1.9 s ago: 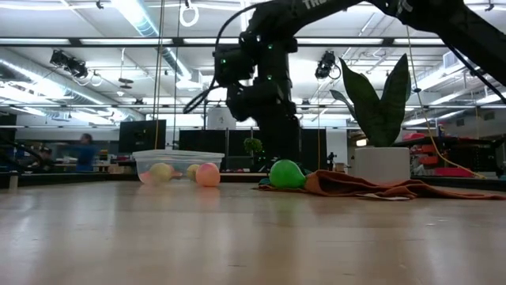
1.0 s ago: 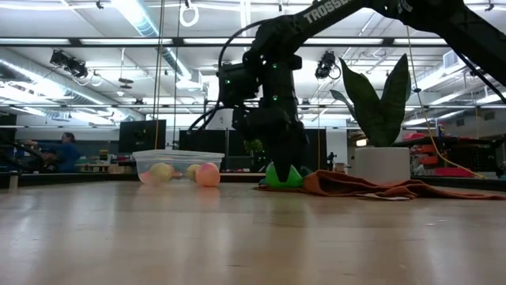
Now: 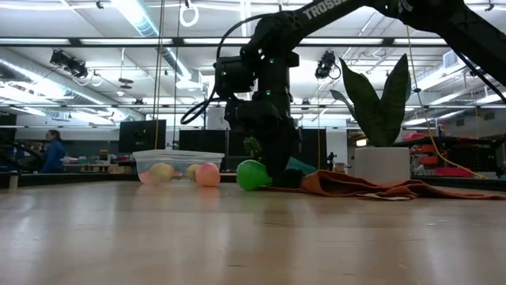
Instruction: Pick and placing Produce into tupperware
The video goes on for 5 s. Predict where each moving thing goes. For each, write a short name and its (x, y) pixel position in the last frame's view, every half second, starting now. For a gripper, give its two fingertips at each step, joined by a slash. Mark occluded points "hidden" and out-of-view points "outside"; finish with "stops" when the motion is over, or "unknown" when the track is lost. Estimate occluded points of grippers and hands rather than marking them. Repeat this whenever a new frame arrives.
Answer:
green pear: (253, 175) (262, 176) (262, 176) (262, 176) (262, 176) (262, 176) (264, 176) (257, 165) (239, 143) (216, 120) (194, 96)
robot's right gripper: (274, 177)/(277, 178) (278, 162)/(283, 168) (263, 149)/(249, 153) (260, 156)/(250, 159) (277, 178)/(265, 181) (267, 184)/(258, 185) (265, 184)/(259, 185) (262, 178)/(258, 179) (226, 134)/(225, 137) (197, 111)/(203, 115) (184, 90)/(192, 98)

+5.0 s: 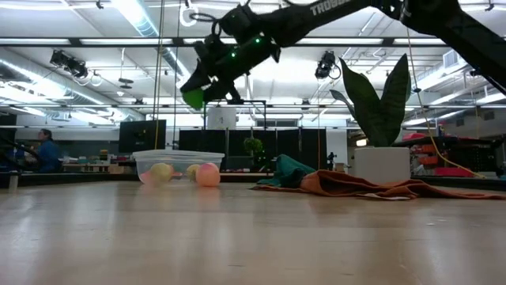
green pear: (194, 96) (186, 114) (187, 141) (193, 152) (195, 154) (187, 170) stops
robot's right gripper: (184, 90)/(192, 98) (174, 107)/(183, 115) (177, 138)/(186, 143) (185, 148)/(194, 152) (186, 151)/(197, 155) (184, 141)/(195, 145) (196, 119)/(207, 125) (229, 107)/(236, 111) (181, 97)/(193, 105) (213, 122)/(225, 125) (236, 109)/(247, 116)

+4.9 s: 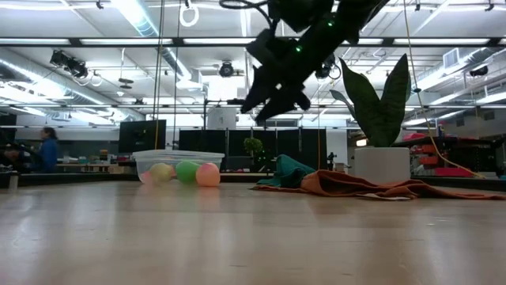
orange-pink peach: (208, 175) (208, 175) (208, 175) (206, 175) (204, 175) (203, 175) (203, 175) (203, 175) (202, 175) (202, 174) (198, 168)
robot's right gripper: (244, 115)/(255, 122) (219, 115)/(229, 121) (206, 147)/(218, 151) (201, 167)/(218, 167) (203, 166)/(220, 164) (196, 166)/(215, 166) (191, 175)/(212, 176) (188, 168)/(206, 170) (190, 170)/(206, 172) (194, 171)/(204, 172) (192, 165)/(203, 167)

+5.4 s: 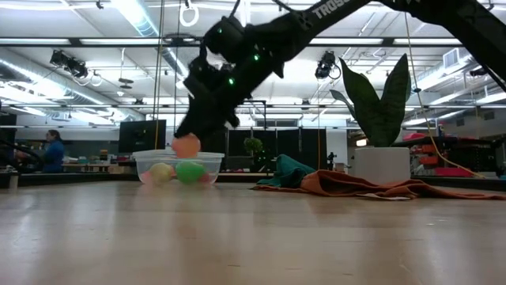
orange-pink peach: (186, 146) (180, 111) (187, 146) (188, 152) (181, 162) (176, 169) stops
robot's right gripper: (181, 139)/(189, 142) (175, 104)/(183, 107) (180, 136)/(190, 139) (182, 144)/(191, 146) (182, 145)/(193, 147) (178, 137)/(191, 141) (198, 92)/(198, 93) (244, 26)/(244, 26) (316, 1)/(316, 1) outside outside

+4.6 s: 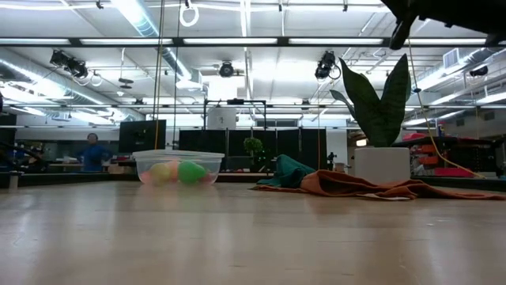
robot's right gripper: outside outside outside outside outside (403, 6)/(403, 6) (398, 23)/(398, 23) (393, 74)/(393, 74) (395, 78)/(395, 78) (395, 89)/(395, 89) (395, 88)/(395, 88)

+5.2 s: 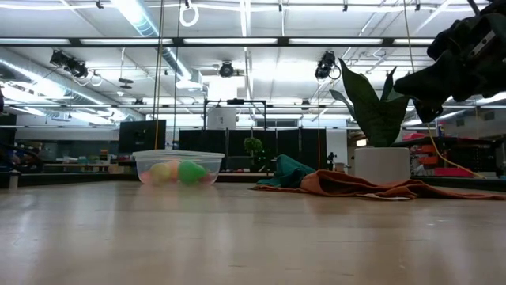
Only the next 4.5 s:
robot's left gripper: outside outside outside outside outside outside (131, 27)/(131, 27) (128, 39)/(128, 38) (136, 44)/(135, 44) (130, 76)/(129, 76)

